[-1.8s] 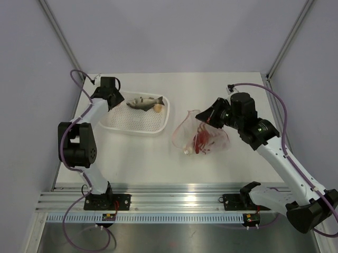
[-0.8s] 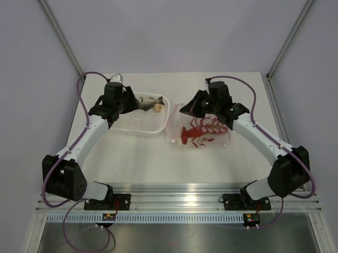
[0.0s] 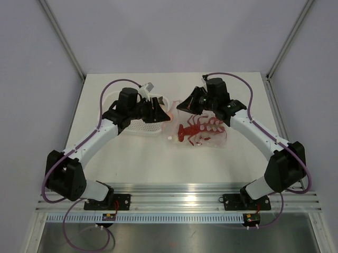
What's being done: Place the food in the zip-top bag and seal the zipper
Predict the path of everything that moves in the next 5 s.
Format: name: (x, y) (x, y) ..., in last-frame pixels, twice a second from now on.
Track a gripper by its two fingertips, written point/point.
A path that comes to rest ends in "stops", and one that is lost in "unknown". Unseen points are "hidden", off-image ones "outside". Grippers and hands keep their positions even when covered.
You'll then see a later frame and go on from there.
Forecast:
pink toy egg: (170, 116) (176, 119) (180, 124) (179, 126) stops
round tan toy food: hidden hidden hidden hidden (158, 108) (158, 107) (158, 106) (156, 106) (158, 113) (170, 120) (178, 123)
robot's left gripper: (164, 119)/(170, 118) (174, 118)/(178, 118) (173, 121)/(183, 121) (156, 118)/(163, 119) (146, 111)/(158, 107) (150, 106)/(161, 103) (153, 106)/(160, 104) (153, 108)/(158, 107) (153, 113)/(158, 113) (166, 122)/(170, 123) (181, 114)/(189, 115)
robot's right gripper: (178, 107)/(178, 107) (179, 107)/(179, 107) (180, 108)/(180, 108) (181, 110)/(181, 110) (183, 111)/(183, 111) (183, 112)/(183, 112) (182, 112)/(182, 112) (182, 112)/(182, 112) (182, 112)/(182, 112) (182, 112)/(182, 112) (185, 111)/(185, 111)

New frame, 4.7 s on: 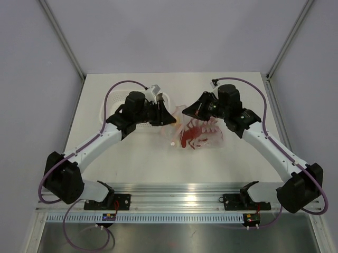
clear zip-top bag: (192, 129) (191, 130) (195, 132) (195, 133) (195, 131) (192, 117) (195, 118) (197, 119) (196, 120) (202, 126) (194, 125)
round tan toy food: (176, 122) (181, 125) (187, 131) (187, 131) (189, 129) (198, 117) (200, 119) (201, 119) (199, 119) hidden hidden
white toy garlic: (177, 143) (174, 142) (179, 147) (178, 146) (178, 144) (181, 131) (184, 131) (185, 130) (186, 134) (200, 142) (188, 141)
robot's left gripper: (172, 120)/(176, 120) (183, 118)/(195, 119) (168, 124)/(180, 131) (157, 135)/(171, 137) (171, 136)/(172, 136) (181, 115)/(181, 115) (188, 116)/(188, 116) (188, 115)/(188, 115) (184, 113)/(191, 113) (148, 95)/(160, 94) (135, 102)/(151, 102)
robot's right gripper: (184, 112)/(184, 112) (187, 112)/(187, 112) (187, 112)/(187, 112) (187, 115)/(187, 115) (188, 115)/(188, 115) (207, 101)/(207, 101) (204, 106)/(210, 108) (207, 110)/(213, 113) (209, 111)/(209, 111) (205, 107)/(205, 107) (203, 106)/(203, 106)

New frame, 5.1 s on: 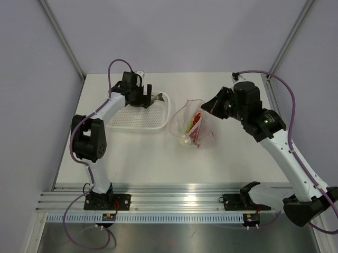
grey toy fish: (145, 100) (145, 102) (147, 112) (147, 113) (147, 113) (146, 111) (146, 111) (146, 111) (146, 112) (146, 112) (144, 109)
robot's left gripper: (134, 102)/(150, 103) (140, 96)/(154, 101) (145, 109)/(154, 112) (145, 102)/(156, 110) (147, 107)/(154, 118) (153, 111)/(153, 111) (150, 99)/(153, 103) (145, 105)/(152, 115) (147, 106)/(152, 118) (149, 111)/(149, 113) (148, 110)/(148, 111)
robot's right gripper: (203, 106)/(203, 106) (199, 107)/(199, 107) (199, 107)/(199, 107) (198, 107)/(198, 107) (197, 108)/(197, 108) (196, 108)/(196, 108) stops

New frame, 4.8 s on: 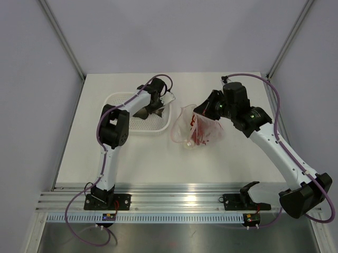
clear zip-top bag: (196, 128) (197, 128) (196, 128) (197, 128) (187, 128) (185, 127) (182, 127) stops
grey toy fish: (145, 111) (142, 105) (138, 87) (153, 103) (158, 103) (165, 104) (172, 106) (183, 115) (190, 130) (189, 135) (192, 136)
red toy lobster: (199, 131) (199, 131) (199, 131) (199, 131) (190, 131) (188, 131) (185, 131) (181, 132) (181, 131) stops
white toy garlic: (189, 144) (189, 144) (189, 144) (189, 144) (177, 143) (176, 143) (173, 143) (169, 140) (169, 139) (171, 142) (173, 143)
robot's left gripper: (149, 111)/(149, 112) (145, 104)/(146, 104) (142, 82)/(142, 82) (152, 96)/(153, 96) (156, 100)/(156, 101) (162, 102)/(162, 103) (171, 101)/(171, 101) (179, 107)/(179, 110) (177, 107)/(176, 117) (156, 95)/(162, 101) (157, 114)/(167, 117)
robot's right gripper: (195, 110)/(195, 110) (195, 110)/(195, 110) (195, 111)/(195, 111) (194, 112)/(194, 112) (185, 108)/(185, 108) (183, 103)/(183, 103) (184, 103)/(184, 103) (184, 102)/(184, 102) (184, 102)/(184, 102) (184, 104)/(184, 104) (183, 106)/(183, 106)

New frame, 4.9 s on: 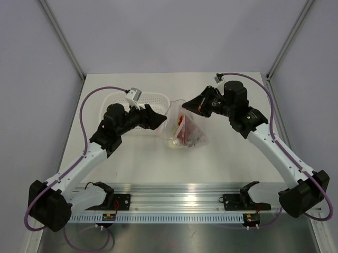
clear zip-top bag: (181, 127) (183, 126) (185, 124) (181, 119) (177, 116) (173, 116) (173, 117) (173, 119) (168, 126) stops
grey toy fish: (192, 136) (193, 135) (193, 134) (190, 129) (186, 126) (183, 127) (183, 127) (182, 127) (181, 132) stops
red toy lobster: (183, 130) (186, 130) (190, 130) (185, 125) (181, 123) (179, 123) (178, 123) (178, 125) (174, 127) (171, 126) (171, 126)
white toy garlic: (173, 143) (175, 141) (176, 139) (169, 133) (165, 130) (164, 131) (164, 133) (164, 136) (155, 145) (153, 148) (153, 148)
robot's left gripper: (156, 114)/(166, 117) (166, 121)/(170, 122) (176, 114)/(176, 114) (168, 104)/(168, 104) (162, 106)/(162, 106) (159, 105)/(159, 105) (158, 106)/(158, 106) (158, 107)/(158, 105) (160, 101)/(160, 101) (152, 115)/(155, 113) (138, 134)/(151, 132)
robot's right gripper: (183, 106)/(183, 106) (183, 106)/(183, 106) (190, 105)/(199, 108) (192, 137)/(203, 131) (171, 152)/(180, 142) (158, 147)/(166, 140) (165, 140)/(169, 138) (184, 130)/(184, 130) (189, 129)/(189, 129) (187, 138)/(187, 137) (186, 142)/(192, 140)

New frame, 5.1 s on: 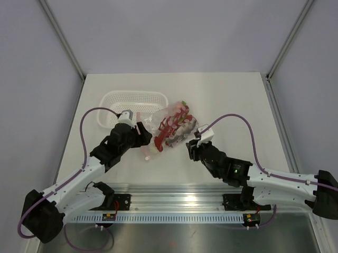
clear zip-top bag: (166, 128) (166, 128) (169, 123) (172, 119) (173, 117) (174, 116) (174, 116) (173, 115) (173, 114) (174, 115) (177, 115)
grey toy fish: (181, 132) (181, 132) (184, 127) (186, 123) (187, 120) (189, 119) (188, 119) hidden hidden hidden hidden
red toy lobster: (171, 126) (171, 126) (175, 122) (177, 119) (178, 117) (178, 115) (178, 114) (178, 114) (178, 113) (180, 119) (183, 117)
white toy garlic: (153, 148) (153, 149) (162, 139) (168, 132) (171, 129) (172, 127) (173, 126) (176, 126) (179, 126) stops
robot's left gripper: (140, 136)/(151, 135) (149, 144)/(154, 143) (164, 130)/(164, 130) (179, 105)/(179, 105) (179, 105)/(179, 105) (180, 105)/(180, 105) (178, 107)/(182, 101) (171, 98)/(178, 99) (173, 119)/(178, 132) (177, 128)/(177, 128) (182, 123)/(182, 123)
robot's right gripper: (187, 143)/(193, 140) (185, 144)/(195, 139) (183, 140)/(196, 133) (181, 139)/(191, 129) (176, 136)/(182, 128) (178, 126)/(181, 124) (179, 123)/(179, 123) (185, 119)/(185, 119) (187, 119)/(187, 119) (188, 120)/(188, 120) (190, 126)/(198, 117)

